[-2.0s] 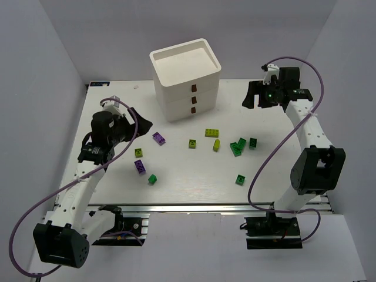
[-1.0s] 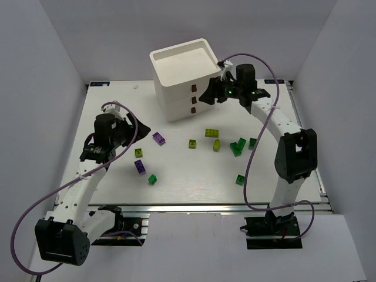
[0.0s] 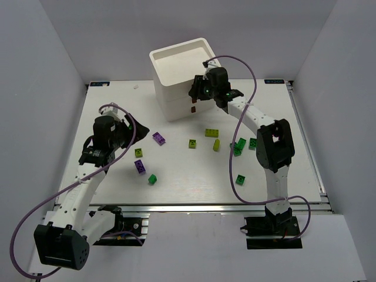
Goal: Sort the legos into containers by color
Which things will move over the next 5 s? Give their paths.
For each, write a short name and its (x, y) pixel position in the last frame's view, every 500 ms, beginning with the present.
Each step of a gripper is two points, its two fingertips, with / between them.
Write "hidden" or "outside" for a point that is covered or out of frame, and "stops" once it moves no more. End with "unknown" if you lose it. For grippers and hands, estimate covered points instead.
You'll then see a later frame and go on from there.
square lime brick: (139, 153) (139, 153) (139, 153) (139, 153) (139, 153) (139, 153) (139, 153) (149, 129) (179, 91) (199, 95) (199, 95)
robot's left gripper: (136, 135)/(148, 129) (136, 134)/(148, 128) (136, 134)/(148, 128) (137, 137)/(149, 130) (133, 146)/(145, 138) (130, 153)/(142, 148) (135, 153)/(141, 151) (145, 127)/(151, 125) (177, 87)/(182, 85) (182, 81)/(195, 77) (140, 108)/(155, 102)
robot's right gripper: (190, 93)/(197, 93) (191, 88)/(196, 87) (194, 87)/(194, 87) (203, 99)/(203, 99) (196, 106)/(208, 102) (204, 126)/(209, 120) (206, 137)/(210, 129) (210, 137)/(210, 137) (208, 144)/(209, 137) (205, 150)/(206, 135) (192, 149)/(192, 135)

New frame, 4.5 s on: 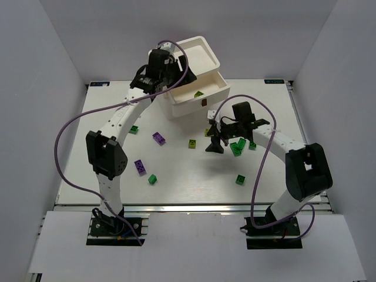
square lime brick: (192, 144) (192, 143) (192, 142) (193, 140) (196, 104) (197, 88) (198, 93) stops
robot's left gripper: (182, 81)/(195, 77) (140, 108)/(155, 102) (131, 145)/(145, 136) (132, 157)/(146, 149) (138, 158)/(152, 150) (139, 156)/(152, 148) (141, 151)/(154, 143) (143, 145)/(155, 138) (143, 125)/(157, 115) (141, 131)/(156, 121) (142, 132)/(156, 122)
robot's right gripper: (205, 150)/(206, 135) (192, 149)/(192, 135) (191, 144)/(191, 138) (192, 145)/(191, 139) (194, 109)/(196, 103) (195, 88)/(199, 84) (201, 84)/(207, 79) (220, 108)/(221, 107) (216, 138)/(226, 135) (212, 141)/(222, 139) (214, 147)/(219, 146)

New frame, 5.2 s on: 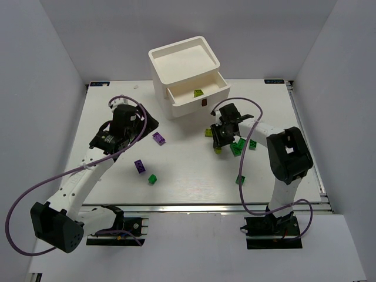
square lime brick: (198, 93) (198, 93) (198, 93) (198, 93) (192, 92) (186, 90) stops
narrow rounded lime brick: (218, 149) (210, 110) (202, 85) (195, 81) (191, 93) (186, 100) stops
long lime brick: (211, 133) (211, 133) (211, 133) (211, 133) (211, 133) (211, 133) (211, 133) (212, 134) (212, 133) (210, 105) (207, 83)
robot's left gripper: (142, 132)/(157, 122) (150, 131)/(164, 123) (159, 130)/(173, 125) (160, 133)/(173, 128) (162, 134)/(175, 129) (162, 137)/(173, 132) (159, 139)/(172, 133) (158, 140)/(171, 134) (163, 133)/(174, 129) (173, 119)/(181, 117) (178, 113)/(186, 111)
robot's right gripper: (215, 147)/(219, 146) (213, 131)/(215, 127) (194, 71)/(196, 67) (193, 83)/(196, 80) (206, 90)/(210, 80) (217, 135)/(219, 120) (217, 139)/(219, 123) (211, 135)/(211, 124) (214, 141)/(213, 135) (212, 106)/(213, 98) (203, 87)/(205, 80)

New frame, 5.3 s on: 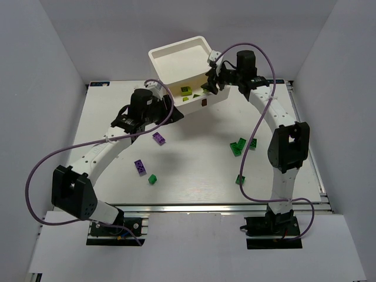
white three-drawer cabinet: (187, 78) (187, 78) (185, 77) (181, 75) (177, 73) (177, 73) (177, 73) (176, 73) (173, 72) stops
square lime brick: (196, 97) (196, 97) (194, 95) (188, 93) (178, 91) (178, 91) (178, 91) hidden hidden hidden hidden
square lime brick: (186, 91) (186, 91) (184, 89) (179, 87) (172, 85) (172, 85) (172, 85) (172, 85) hidden hidden hidden
narrow rounded lime brick: (186, 100) (186, 100) (184, 98) (177, 95) (167, 92) (167, 92) (167, 92) (166, 90) (159, 84) hidden hidden
long lime brick: (207, 89) (210, 87) (209, 85) (208, 84) hidden (196, 83) (196, 83) (196, 83) hidden hidden hidden
robot's left gripper: (175, 117)/(183, 115) (165, 137)/(166, 137) (154, 146)/(166, 141) (152, 146)/(164, 141) (152, 147)/(164, 142) (151, 146)/(163, 141) (149, 146)/(161, 141) stops
robot's right gripper: (201, 86)/(205, 75) (209, 91)/(209, 91) (208, 108)/(208, 108) (200, 105)/(200, 105) (193, 100)/(193, 100) (189, 93)/(189, 92) (173, 106)/(173, 106) (169, 101)/(169, 101) (163, 93)/(163, 93) (166, 87)/(166, 87) (174, 109)/(177, 98)

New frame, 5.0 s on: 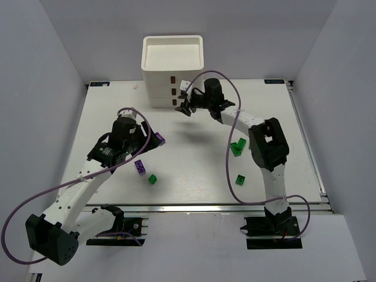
white three-drawer cabinet: (173, 71) (173, 71) (173, 71) (176, 73) (190, 77) (201, 83) (203, 86) stops
robot's left gripper: (147, 145)/(160, 141) (145, 145)/(158, 140) (143, 145)/(156, 140) (143, 145)/(156, 140) (145, 145)/(158, 140) (149, 144)/(162, 139) (162, 117)/(175, 113) (164, 99)/(173, 96) (162, 120)/(167, 118) (156, 126)/(163, 124) (152, 131)/(159, 128)
robot's right gripper: (174, 109)/(177, 98) (169, 74)/(175, 55) (175, 82)/(179, 66) (181, 77)/(182, 70) (199, 82)/(198, 76) (211, 88)/(210, 83) (211, 98)/(211, 79) (216, 77)/(217, 71) (211, 132)/(219, 121) (201, 122)/(211, 120) (202, 109)/(210, 108)

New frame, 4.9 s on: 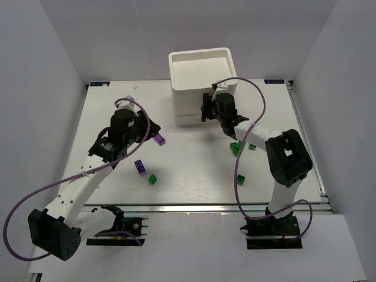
purple brick: (140, 167) (140, 167) (140, 167) (140, 167) (140, 167) (140, 167) (140, 167) (144, 160) (172, 125) (195, 103) (202, 112)
robot's left gripper: (152, 130)/(159, 127) (152, 133)/(160, 130) (153, 132)/(160, 129) (152, 133)/(163, 129) (149, 140)/(162, 135) (141, 155)/(153, 150) (134, 170)/(147, 164) (140, 165)/(145, 163) (169, 123)/(175, 123) (194, 99)/(198, 103) (197, 97)/(206, 104)
robot's right gripper: (202, 108)/(211, 107) (203, 108)/(203, 108) (203, 109)/(203, 109) (209, 121)/(209, 121) (210, 126)/(210, 126) (201, 143)/(210, 130) (204, 152)/(209, 135) (206, 139)/(209, 130) (215, 111)/(215, 111) (217, 119)/(219, 114) (216, 125)/(221, 113)

